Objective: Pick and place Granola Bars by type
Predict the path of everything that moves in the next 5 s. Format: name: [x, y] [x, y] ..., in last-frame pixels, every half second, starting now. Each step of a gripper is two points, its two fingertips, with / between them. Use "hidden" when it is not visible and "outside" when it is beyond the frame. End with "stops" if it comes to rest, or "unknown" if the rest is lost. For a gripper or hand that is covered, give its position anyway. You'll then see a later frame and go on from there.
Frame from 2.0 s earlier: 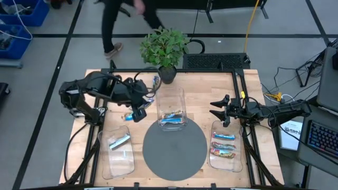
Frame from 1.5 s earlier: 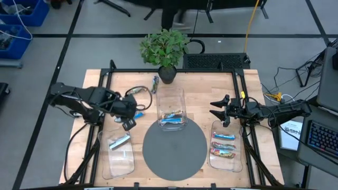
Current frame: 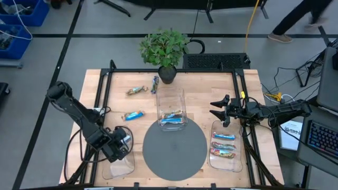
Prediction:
robot's left gripper: [121, 144]/[121, 144] [121, 142]/[121, 142] [124, 143]/[126, 148] [133, 130]/[136, 136] [148, 106]/[151, 111] [148, 85]/[153, 87] [149, 78]/[155, 79] [142, 83]/[148, 86] [138, 83]/[143, 84] [141, 81]/[146, 82] [148, 83]/[152, 83]

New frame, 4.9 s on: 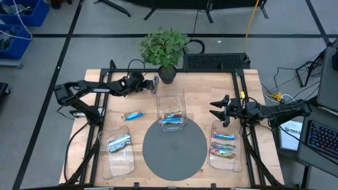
dark blue and green granola bar: [155, 85] [155, 85] [155, 85] [155, 85] [155, 85] [155, 85] [154, 85] [154, 84] [147, 90] [140, 95] [130, 101]
robot's left gripper: [146, 82]/[151, 82] [150, 82]/[155, 82] [148, 83]/[155, 83] [149, 83]/[155, 83] [151, 86]/[157, 86] [151, 86]/[157, 86] [153, 87]/[154, 87] [152, 86]/[152, 86] [147, 80]/[147, 80] [138, 90]/[138, 90] [125, 99]/[125, 99]

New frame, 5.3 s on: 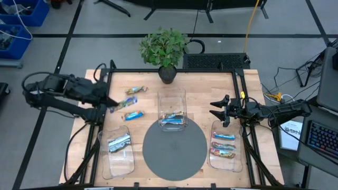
dark blue and green granola bar: [123, 104] [121, 134] [121, 148] [120, 149] [120, 151] [120, 152] stops
robot's left gripper: [119, 104]/[119, 104] [118, 133]/[118, 133] [118, 148]/[118, 148] [117, 149]/[117, 149] [119, 152]/[119, 152] [119, 152]/[119, 152] [118, 150]/[118, 154] [123, 147]/[122, 154] [135, 125]/[134, 134] [133, 102]/[134, 113] [135, 103]/[137, 113]

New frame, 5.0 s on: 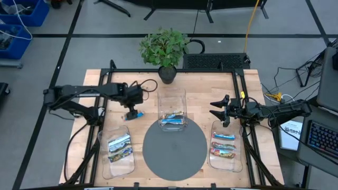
bright blue granola bar: [133, 116] [133, 116] [133, 116] [133, 115] [134, 113] [137, 111] [142, 108] [147, 106] [163, 99] [172, 99] [172, 105]
robot's left gripper: [135, 103]/[137, 113] [137, 105]/[139, 115] [135, 108]/[137, 118] [135, 109]/[136, 118] [136, 111]/[136, 112] [137, 107]/[137, 108] [145, 104]/[145, 104] [152, 103]/[152, 104] [167, 97]/[167, 98] [175, 97]/[175, 97] [175, 104]/[175, 104]

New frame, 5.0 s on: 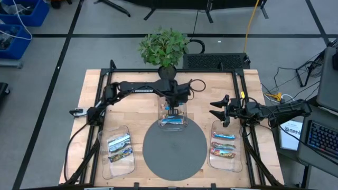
robot's left gripper: [175, 104]/[175, 104] [174, 109]/[174, 109] [173, 106]/[174, 111] [172, 100]/[173, 110] [161, 101]/[162, 111] [146, 91]/[147, 103] [139, 85]/[141, 98] [138, 84]/[140, 96] [140, 84]/[142, 96] [141, 86]/[143, 97] [142, 89]/[143, 98]

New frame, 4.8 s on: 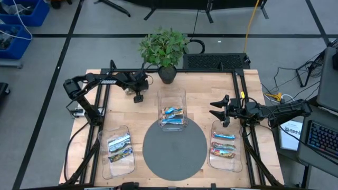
tan and light blue granola bar: [136, 90] [136, 92] [134, 93] [126, 95] hidden hidden hidden hidden [172, 104] stops
robot's left gripper: [141, 87]/[143, 98] [142, 92]/[142, 97] [140, 93]/[140, 93] [134, 93]/[134, 93] [130, 93]/[130, 93] [148, 101]/[148, 101] [171, 100]/[171, 100] [180, 96]/[180, 96] [179, 100]/[179, 100] [179, 95]/[179, 101] [178, 90]/[181, 103]

